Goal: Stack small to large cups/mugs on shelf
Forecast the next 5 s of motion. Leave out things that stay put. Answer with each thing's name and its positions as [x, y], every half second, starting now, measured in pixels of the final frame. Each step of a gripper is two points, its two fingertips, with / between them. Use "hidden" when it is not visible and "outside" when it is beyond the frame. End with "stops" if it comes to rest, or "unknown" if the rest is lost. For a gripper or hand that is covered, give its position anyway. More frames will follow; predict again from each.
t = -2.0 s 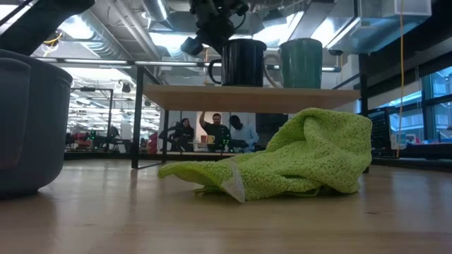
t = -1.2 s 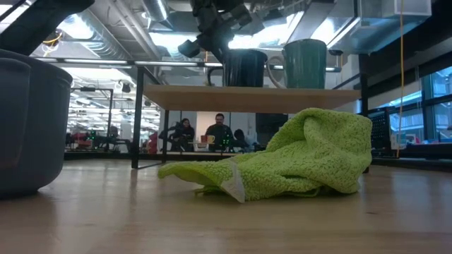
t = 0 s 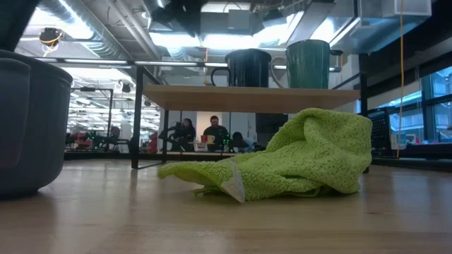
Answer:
robot's left gripper: [193, 37]/[197, 35] [101, 7]/[105, 2] [108, 29]/[111, 26] [125, 28]/[127, 24] [125, 28]/[128, 24] [134, 31]/[136, 27] [138, 33]/[140, 29] [141, 31]/[143, 27] [107, 29]/[107, 25] [42, 28]/[40, 19] [28, 45]/[15, 34]
robot's right gripper: outside outside outside [282, 17]/[282, 17] [281, 52]/[281, 52] [281, 58]/[281, 58] [279, 53]/[279, 53] [255, 36]/[256, 37] outside outside outside

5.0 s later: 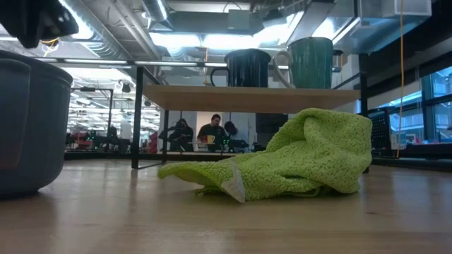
gray mug: [28, 123] [28, 123] [28, 123] [20, 112] [14, 102] [69, 60] [131, 23] [102, 28] [44, 75] [27, 106] [29, 117]
robot's left gripper: [28, 45]/[15, 34] outside outside outside [41, 76]/[40, 75] [72, 45]/[71, 45] [180, 16]/[179, 16] [144, 7]/[143, 7] [88, 70]/[87, 70] [73, 95]/[71, 95] [66, 108]/[64, 108]

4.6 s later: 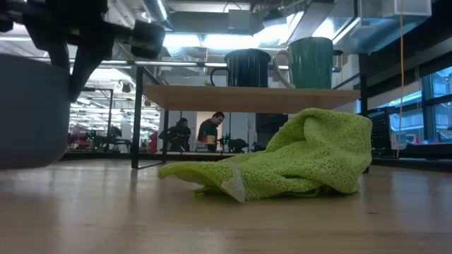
gray mug: [25, 111] [30, 119] [35, 127] [38, 131] [38, 131] [38, 131] [38, 131] [39, 131] [50, 109] [101, 64] [168, 45]
robot's left gripper: [68, 100]/[67, 100] [65, 111]/[62, 111] [96, 96]/[86, 96] [99, 53]/[93, 50] [35, 73]/[34, 70] [46, 75]/[52, 73] [30, 87]/[36, 86] [24, 98]/[32, 97] [25, 115]/[26, 115] [96, 48]/[96, 48] [159, 46]/[160, 46]

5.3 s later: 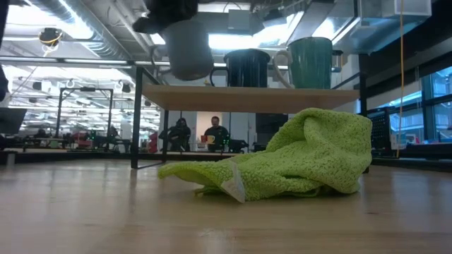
gray mug: [186, 51] [184, 61] [184, 67] stops
robot's left gripper: [175, 51]/[175, 51] [175, 57]/[175, 57] [175, 69]/[175, 69] [175, 70]/[175, 70] [184, 56]/[187, 55] outside outside outside [94, 7]/outside [93, 77]/[91, 72] [90, 82]/[87, 78]
robot's right gripper: outside outside outside outside outside outside outside outside outside outside outside/[409, 3]

